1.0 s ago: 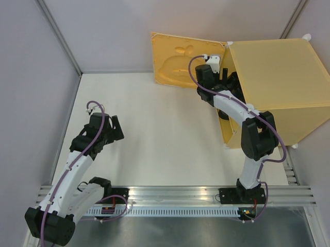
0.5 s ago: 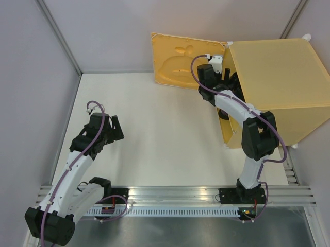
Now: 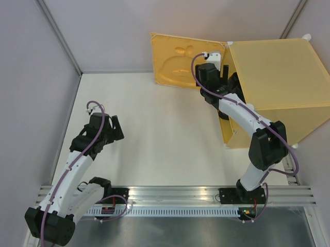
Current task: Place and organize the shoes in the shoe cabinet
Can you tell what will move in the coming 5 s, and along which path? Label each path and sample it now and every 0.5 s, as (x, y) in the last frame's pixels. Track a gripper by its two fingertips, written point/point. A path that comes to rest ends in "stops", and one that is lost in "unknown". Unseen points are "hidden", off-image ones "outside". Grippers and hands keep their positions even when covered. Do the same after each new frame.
yellow cabinet door: (187, 62) (187, 62) (187, 62) (186, 63) (186, 64) (186, 64) (186, 66) (186, 73) (193, 86) (210, 94) (226, 95)
robot's left gripper: (102, 138)/(120, 133) (103, 138)/(120, 133) (109, 135)/(126, 132) (111, 124)/(129, 121) (112, 128)/(130, 125) (113, 128)/(130, 125) (112, 128)/(130, 126) (112, 128)/(129, 125) (111, 128)/(128, 125) (108, 127)/(126, 124) (106, 126)/(124, 123)
robot's right gripper: (205, 77)/(222, 78) (187, 82)/(206, 78) (192, 94)/(211, 89) (183, 58)/(202, 54) (185, 49)/(202, 42) (181, 45)/(197, 33) (179, 49)/(193, 37) (180, 56)/(193, 43) (187, 67)/(201, 54) (189, 93)/(205, 81) (209, 110)/(228, 102)

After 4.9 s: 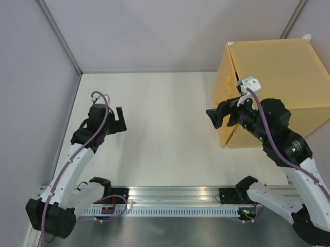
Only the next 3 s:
robot's left gripper: (106, 126)/(124, 123) (106, 126)/(124, 123) (106, 126)/(124, 123) (102, 123)/(121, 120) (80, 127)/(100, 123) (68, 141)/(87, 138) (60, 146)/(80, 142)
robot's right gripper: (206, 109)/(225, 100) (217, 113)/(238, 108) (220, 114)/(240, 109) (229, 120)/(250, 114) (257, 132)/(279, 128) (278, 140)/(301, 140) (297, 139)/(318, 146)

